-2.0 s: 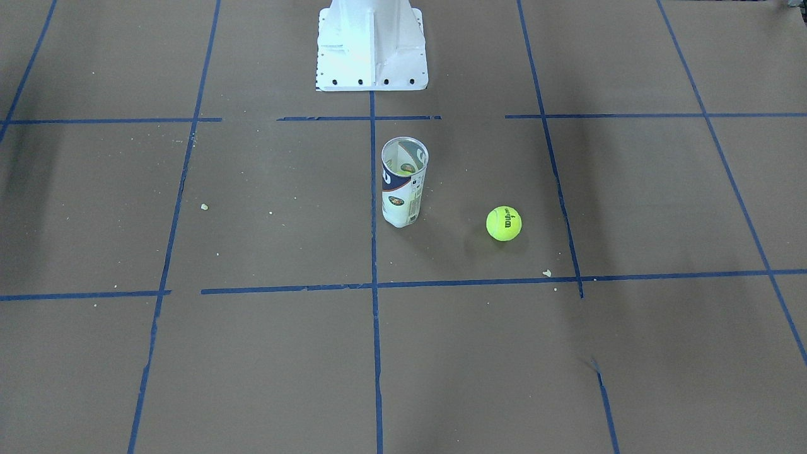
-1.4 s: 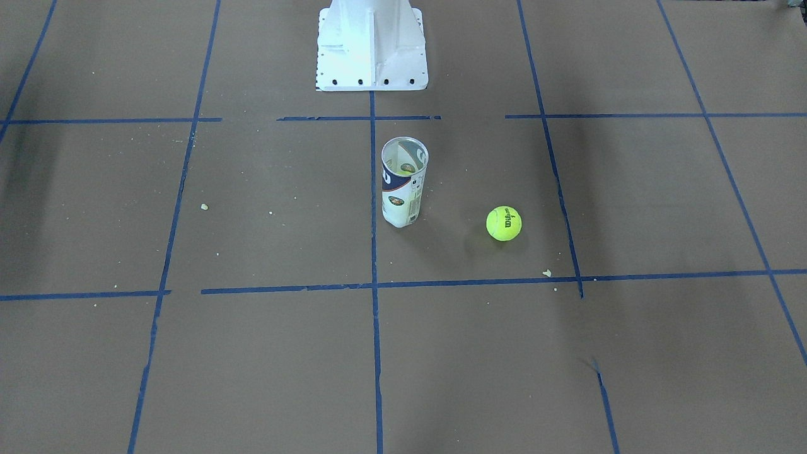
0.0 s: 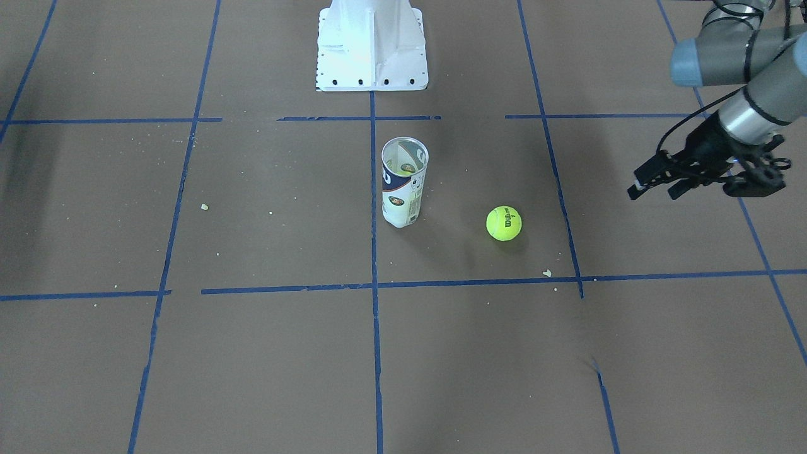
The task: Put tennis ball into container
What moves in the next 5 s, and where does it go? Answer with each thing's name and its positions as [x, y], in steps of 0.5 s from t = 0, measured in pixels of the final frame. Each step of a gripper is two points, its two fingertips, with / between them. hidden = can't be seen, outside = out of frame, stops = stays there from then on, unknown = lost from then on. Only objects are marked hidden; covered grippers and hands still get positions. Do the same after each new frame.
yellow tennis ball: [504, 223] [504, 223] [504, 223] [504, 223] [504, 223] [504, 223] [484, 193] [462, 160] [443, 140] [430, 139] [417, 139]
robot's left gripper: [670, 196]/[633, 195] [577, 210]/[539, 218] [531, 210]/[491, 220] [522, 214]/[483, 224] [521, 215]/[483, 226] [518, 218]/[483, 227] [509, 221]/[482, 227] [505, 170]/[476, 176] [428, 131]/[398, 136] [411, 132]/[380, 139] [414, 136]/[384, 142]

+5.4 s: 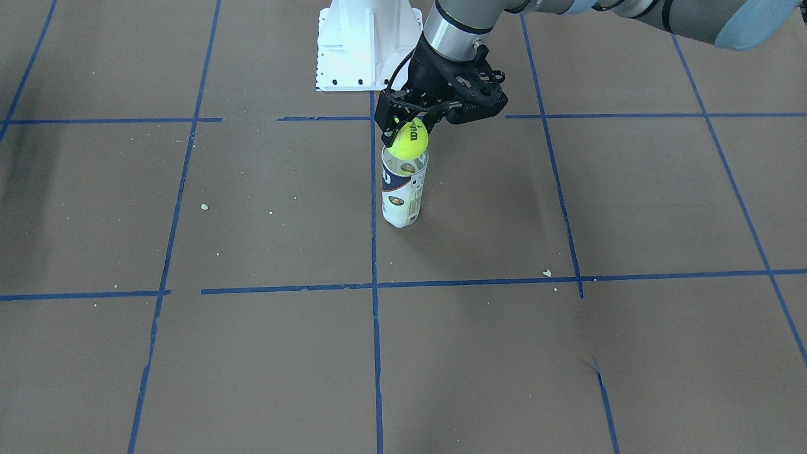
yellow tennis ball: [407, 139] [405, 155] [403, 166] stops
robot's left gripper: [418, 137]/[387, 144] [427, 132]/[383, 142] [492, 150]/[447, 156] [699, 183]/[647, 183] outside outside stops

